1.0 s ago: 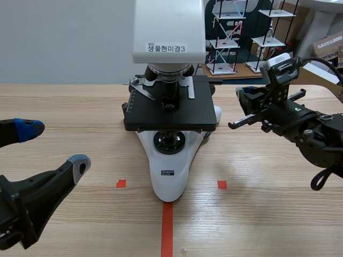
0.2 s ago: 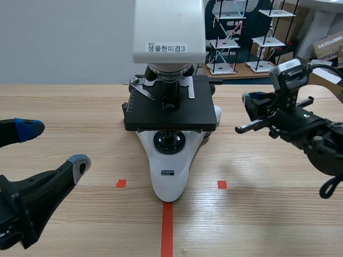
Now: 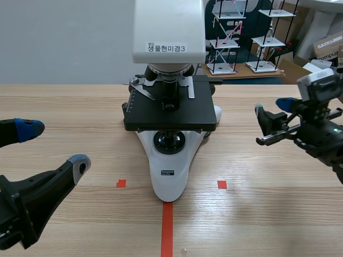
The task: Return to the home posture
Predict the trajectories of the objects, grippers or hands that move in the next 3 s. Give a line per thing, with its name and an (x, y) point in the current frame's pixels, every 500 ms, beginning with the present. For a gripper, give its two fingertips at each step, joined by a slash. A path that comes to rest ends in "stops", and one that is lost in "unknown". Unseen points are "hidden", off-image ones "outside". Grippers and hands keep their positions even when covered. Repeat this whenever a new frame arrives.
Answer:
robot's right gripper: (261, 108)/(281, 102) (276, 144)/(327, 123) (270, 180)/(327, 145) stops

